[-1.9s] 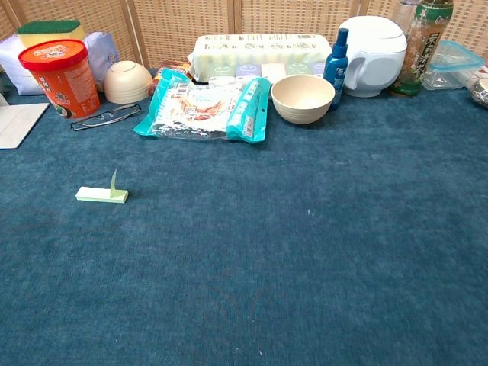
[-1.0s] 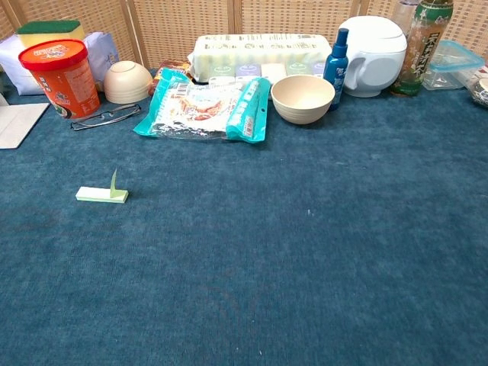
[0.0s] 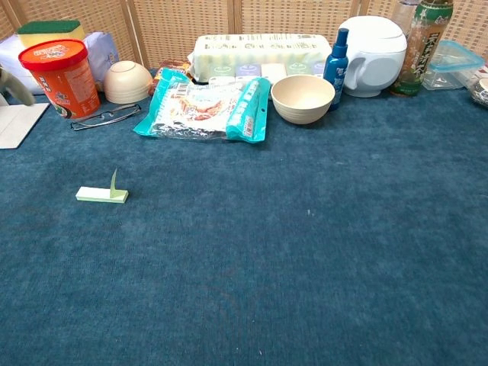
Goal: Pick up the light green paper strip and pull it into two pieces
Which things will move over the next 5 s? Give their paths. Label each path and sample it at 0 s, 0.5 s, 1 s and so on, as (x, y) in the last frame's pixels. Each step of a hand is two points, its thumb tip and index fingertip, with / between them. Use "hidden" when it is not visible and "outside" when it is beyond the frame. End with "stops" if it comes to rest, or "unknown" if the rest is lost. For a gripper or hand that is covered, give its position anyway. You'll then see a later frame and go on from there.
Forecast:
light green sticky note pad: (102, 195) (102, 195) (102, 195) (102, 195) (102, 195) (102, 195) (102, 195) (102, 196) (104, 193) (93, 164) (76, 124)
light green paper strip: (114, 186) (114, 186) (114, 186) (114, 186) (114, 186) (114, 186) (114, 186) (114, 186) (116, 185) (104, 156) (82, 111)
left robot hand: (0, 130)/(31, 104) (29, 150)/(53, 129) (50, 169)/(68, 150) (66, 185)/(81, 167) (77, 194)/(92, 178) (80, 198)/(96, 182) (81, 201)/(95, 185) (83, 203)/(94, 188) (86, 200)/(95, 186) (76, 170)/(85, 155) (57, 130)/(68, 113)

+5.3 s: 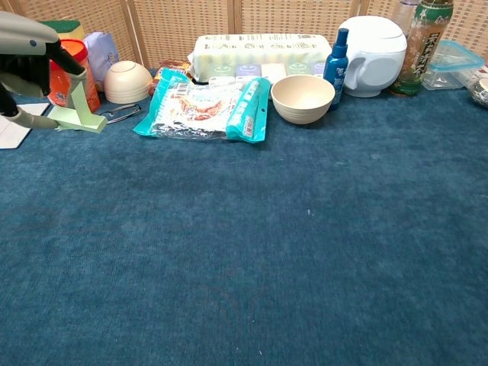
light green sticky note pad: (77, 120) (139, 111) (210, 118) (239, 126) (249, 130) (249, 136) (255, 142) (260, 146) (263, 150) stops
light green paper strip: (82, 107) (145, 96) (223, 103) (257, 113) (268, 119) (268, 124) (274, 130) (279, 134) (282, 137) stops
left robot hand: (57, 124)/(69, 108) (118, 115)/(132, 97) (187, 120)/(203, 105) (216, 127)/(232, 112) (226, 131)/(242, 117) (226, 136)/(242, 123) (231, 142)/(248, 129) (235, 146)/(252, 133) (238, 149)/(255, 136) stops
right robot hand: outside (476, 102)/(465, 38) (456, 95)/(439, 26) (434, 101)/(409, 52) (403, 118)/(380, 97) (355, 125)/(332, 103) (325, 128)/(303, 106) (306, 131)/(287, 113) (294, 132)/(279, 119) (289, 131)/(280, 125) (286, 134)/(280, 131)

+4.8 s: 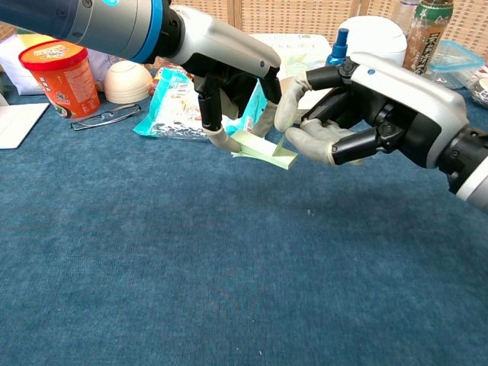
light green sticky note pad: (264, 150) (264, 153) (263, 154) (256, 152) (244, 149) (229, 148) (199, 146) (163, 141) (143, 168) (117, 210) (117, 210)
light green paper strip: (283, 138) (284, 139) (283, 139) (280, 139) (275, 141) (279, 139) (318, 149) (323, 200) (320, 224) stops
left robot hand: (239, 149)/(256, 136) (240, 152)/(257, 139) (239, 153)/(256, 140) (233, 153)/(250, 139) (222, 154)/(241, 138) (209, 155)/(226, 138) (179, 149)/(193, 135) (143, 144)/(156, 130) (126, 140)/(157, 126) (89, 120)/(130, 86) outside
right robot hand: (287, 133)/(281, 129) (287, 134)/(280, 130) (287, 133)/(281, 130) (286, 136)/(281, 133) (288, 138)/(283, 135) (298, 134)/(293, 131) (324, 134)/(320, 131) (356, 146)/(338, 101) (396, 143)/(375, 74) (430, 140)/(404, 72) (479, 140)/(474, 76)

